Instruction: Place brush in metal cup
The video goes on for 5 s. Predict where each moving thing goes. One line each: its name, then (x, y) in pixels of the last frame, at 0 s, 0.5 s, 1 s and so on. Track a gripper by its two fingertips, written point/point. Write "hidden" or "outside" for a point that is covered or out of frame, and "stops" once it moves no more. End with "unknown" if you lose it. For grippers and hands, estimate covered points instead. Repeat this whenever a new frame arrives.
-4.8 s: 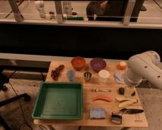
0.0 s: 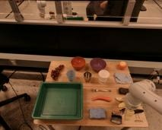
black dish brush: (126, 114) (126, 114) (126, 114) (126, 114) (126, 114) (126, 114) (126, 114) (126, 114) (126, 116) (125, 118) (125, 119)
robot's right gripper: (127, 118)/(123, 99) (127, 119)/(122, 100) (129, 118)/(125, 98) (131, 119)/(127, 100) (132, 121)/(129, 102) (132, 122)/(129, 102) (128, 123)/(125, 104) (127, 123)/(125, 106) (128, 119)/(127, 110) (127, 114)/(127, 113) (127, 114)/(127, 113)

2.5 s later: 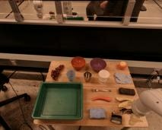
black dish brush: (126, 114) (126, 114) (126, 114) (126, 116) (125, 118) (125, 119) (125, 117) (126, 112) (127, 108) (128, 104) (129, 100)
robot's right gripper: (132, 122)/(129, 102) (128, 123)/(125, 104) (127, 123)/(125, 106) (128, 119)/(127, 110) (127, 114)/(127, 113) (127, 114)/(127, 113) (126, 112)/(126, 111) (126, 107)/(126, 106) (129, 103)/(129, 102) (131, 99)/(131, 98) (131, 95)/(130, 93)

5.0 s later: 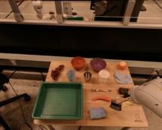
black dish brush: (129, 100) (126, 96) (123, 91) (119, 88) (115, 84) (111, 81) (108, 79) (107, 77) (105, 76) (104, 75) (102, 73)
robot's right gripper: (131, 95)/(130, 93) (128, 89)/(127, 88) (124, 86)/(124, 85) (118, 82)/(118, 81) (113, 78)/(113, 77) (109, 75)/(109, 74) (107, 72)/(107, 71) (104, 70)/(104, 69) (100, 70)/(100, 69) (97, 70)/(97, 69) (96, 71)/(95, 70)

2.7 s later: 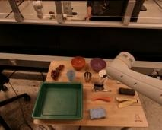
black dish brush: (109, 79) (108, 78) (106, 77) (105, 75) (103, 74) (102, 73) (100, 72) (99, 70) (97, 69) (96, 68) (94, 67)
robot's right gripper: (109, 74)/(108, 73) (106, 70)/(105, 69) (102, 71)/(102, 70) (99, 70)/(99, 69) (97, 70)/(97, 69) (95, 71)/(95, 70) (94, 72)/(93, 71) (92, 73)/(92, 72) (92, 72)/(91, 71) (91, 62)/(91, 61) (92, 61)/(91, 60)

